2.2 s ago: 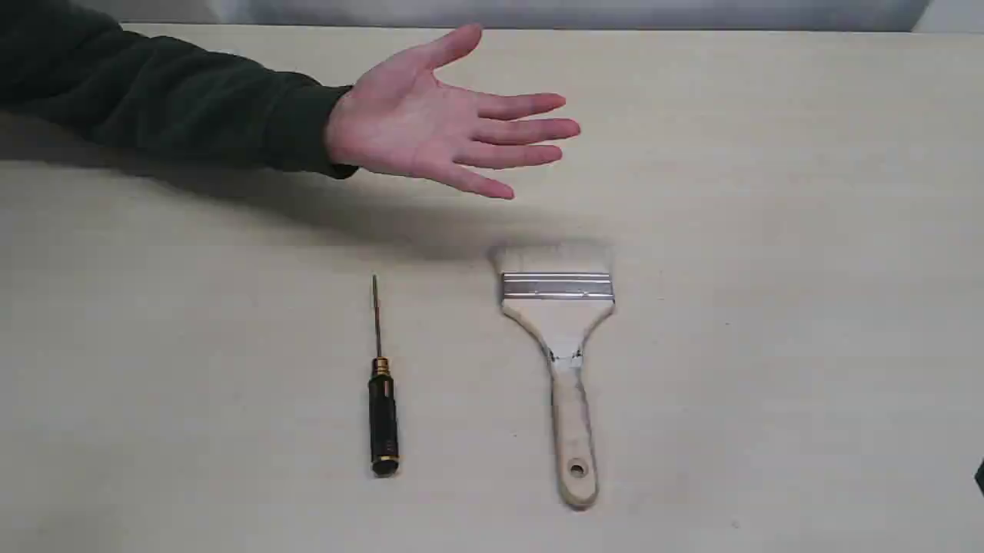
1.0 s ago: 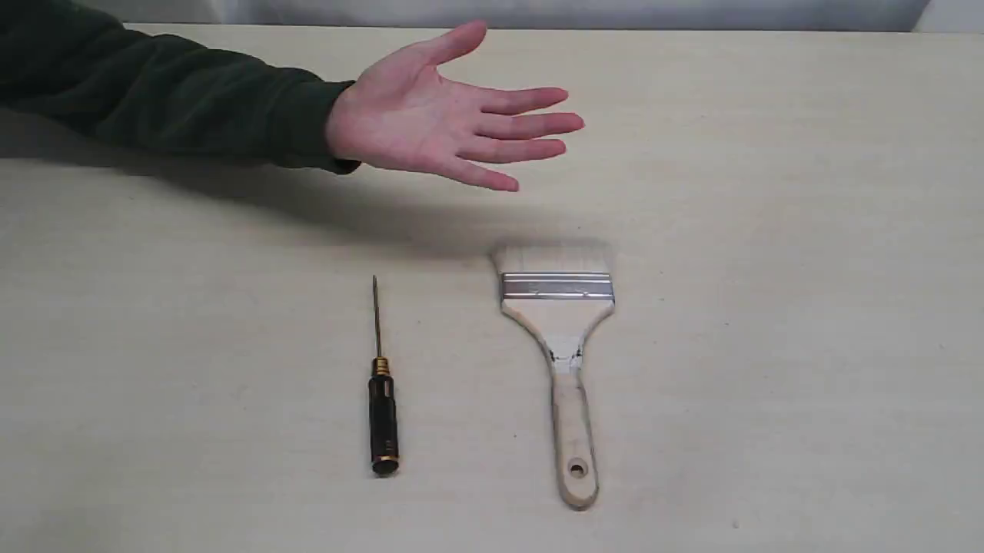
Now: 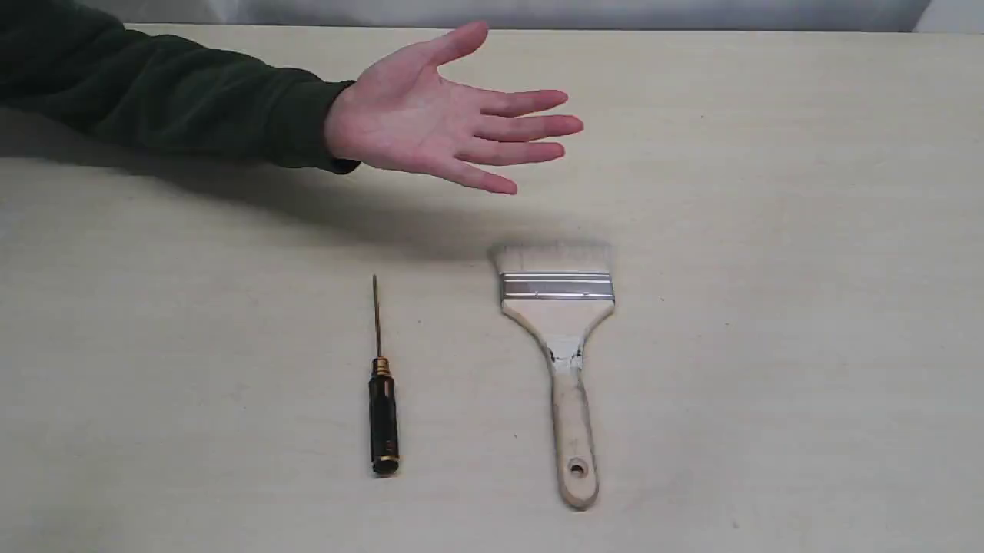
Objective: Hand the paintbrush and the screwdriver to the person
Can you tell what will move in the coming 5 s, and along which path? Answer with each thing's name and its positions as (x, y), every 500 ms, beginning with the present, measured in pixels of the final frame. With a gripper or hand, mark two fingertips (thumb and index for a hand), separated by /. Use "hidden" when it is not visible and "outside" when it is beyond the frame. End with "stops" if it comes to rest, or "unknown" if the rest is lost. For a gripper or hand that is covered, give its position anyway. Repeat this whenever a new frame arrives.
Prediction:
wide wooden paintbrush: (561, 353) (561, 353) (561, 353) (561, 353) (561, 353) (561, 353) (561, 353) (561, 349) (577, 305) (590, 214) (545, 108)
person's hand: (484, 26)/(566, 97) (484, 22)/(564, 90) (483, 16)/(566, 78) (491, 0)/(574, 47) (493, 1)/(577, 46) (495, 2)/(580, 45) (495, 2)/(580, 46) (495, 3)/(578, 48) stops
robot's right gripper: outside outside outside (694, 124)/(700, 122) (583, 270)/(640, 252) (557, 335)/(625, 325) (529, 379)/(597, 367) (562, 379)/(596, 371) (568, 351)/(601, 341) (589, 276)/(626, 265) (528, 101)/(567, 93)

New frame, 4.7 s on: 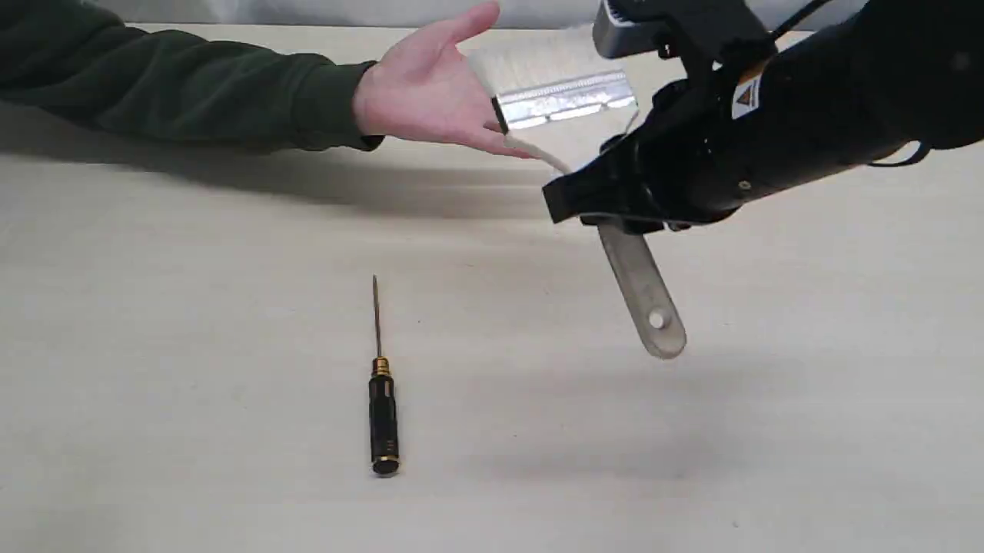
wide wooden paintbrush: (592, 172) (513, 65) (464, 6) (461, 17) (317, 13) (62, 141) (4, 368) (6, 398) stops
person's hand: (495, 9)/(575, 55) (487, 8)/(574, 51) (481, 6)/(572, 47) (467, 12)/(532, 37) (310, 14)/(318, 22) (100, 0)/(80, 12) outside outside (501, 35)/(580, 92) (503, 40)/(581, 98) (505, 48)/(582, 108)
robot's right gripper: (581, 215)/(619, 204) (491, 71)/(529, 63) (458, 72)/(492, 63) (451, 61)/(506, 47) (473, 66)/(543, 46) (492, 162)/(552, 145) (412, 305)/(463, 281) (367, 373)/(431, 343) (362, 421)/(424, 388) (362, 422)/(425, 390) (371, 424)/(421, 398)

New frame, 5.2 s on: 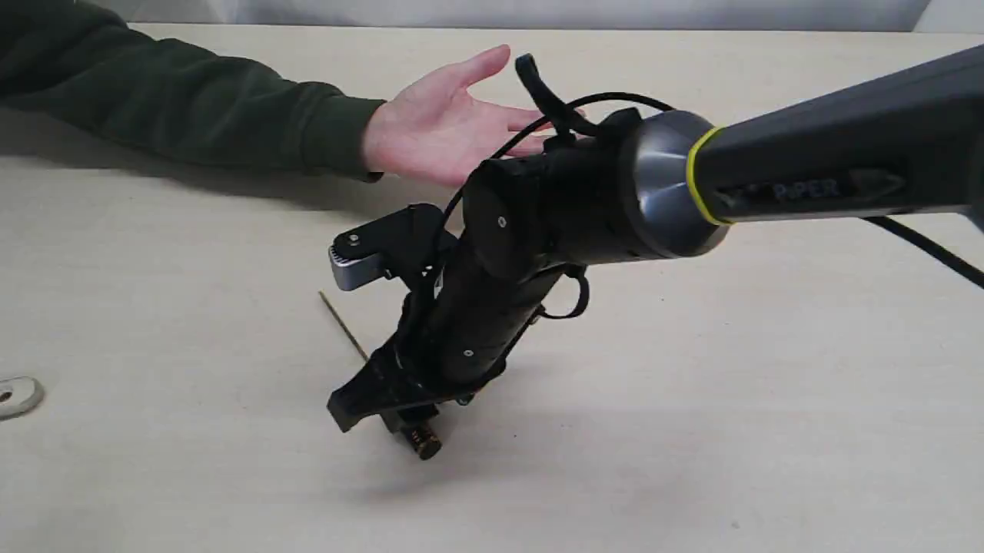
wide wooden paintbrush: (6, 398) (6, 398) (6, 398) (6, 398) (6, 398) (6, 398) (6, 398) (6, 398) (6, 398) (6, 402) (5, 419)
black and gold screwdriver: (386, 386) (360, 342) (335, 299) (347, 209) (417, 48) (450, 88) (457, 83) (452, 80) hidden (1, 342) (3, 378)
person's hand: (506, 51)/(583, 112) (506, 52)/(582, 115) (507, 54)/(582, 118) (504, 58)/(579, 122) (495, 65)/(575, 129) (486, 52)/(573, 114) (478, 53)/(543, 99) (368, 43)/(378, 59) (135, 66)/(105, 77) (0, 329)/(3, 366) outside
robot's right gripper: (386, 426)/(434, 399) (415, 429)/(439, 407) (401, 412)/(422, 392) (374, 266)/(400, 247) (430, 112)/(456, 99) (469, 136)/(492, 124) (456, 142)/(515, 114) (465, 77)/(518, 54) (606, 92)/(640, 80) (768, 197)/(776, 194) (938, 202)/(945, 199)

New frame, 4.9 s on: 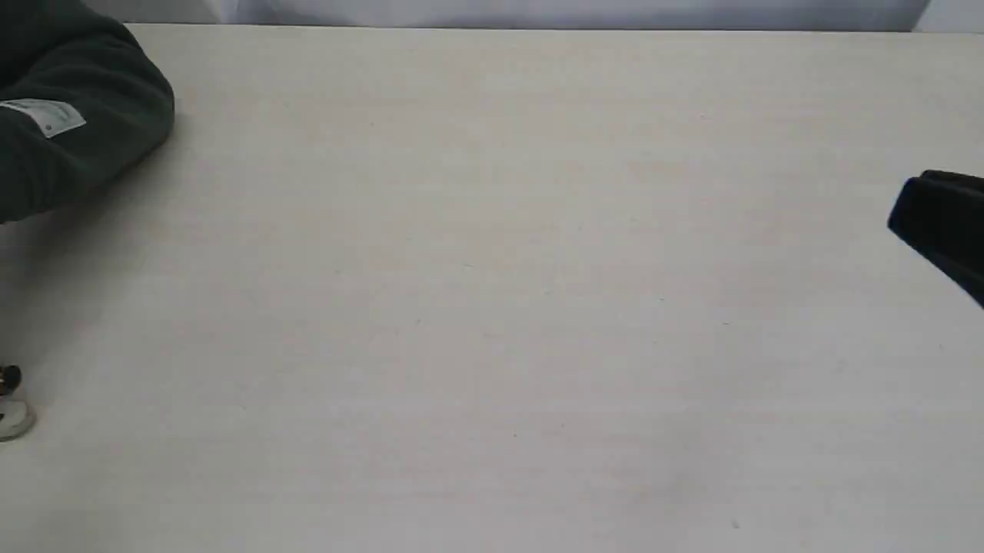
wide wooden paintbrush: (5, 419) (5, 419) (5, 419) (5, 416) (7, 398) (9, 381) (11, 359) hidden hidden hidden hidden
person's hand: outside outside (414, 0)/(467, 12) (435, 26)/(490, 82) (268, 159)/(303, 199) (100, 291)/(117, 315) (0, 340)/(4, 374) (0, 312)/(2, 341) (0, 285)/(1, 307) (0, 275)/(0, 299) (0, 292)/(1, 315)
robot's right gripper: (903, 208)/(910, 206) outside (972, 291)/(977, 285) (897, 348)/(903, 342) (892, 353)/(898, 348) (902, 351)/(909, 347) outside outside outside outside outside

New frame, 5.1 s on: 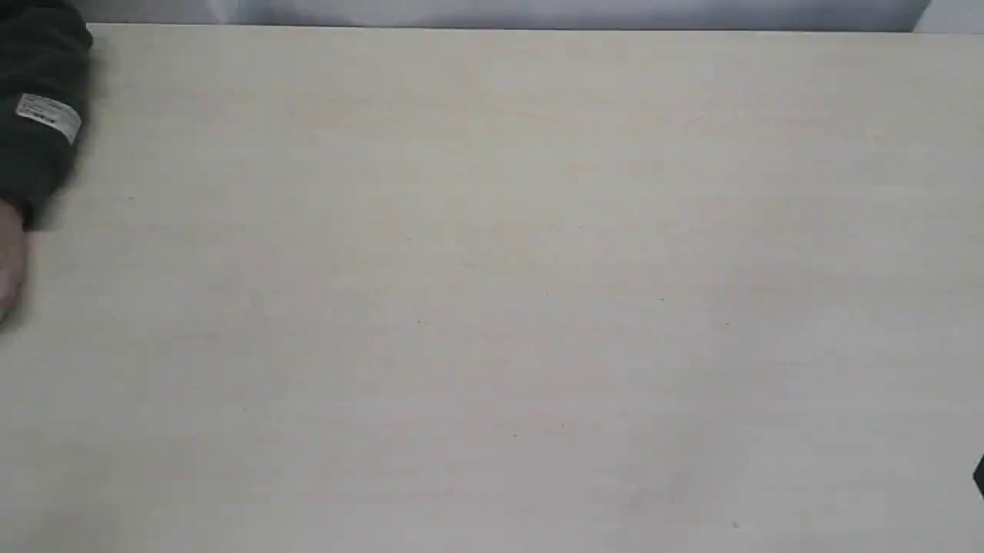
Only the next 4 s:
person's hand: (0, 295)/(2, 318) (3, 338)/(32, 338) (0, 312)/(5, 335) (0, 300)/(2, 324) (0, 280)/(1, 307) (0, 255)/(6, 293) outside outside (3, 80)/(9, 100)

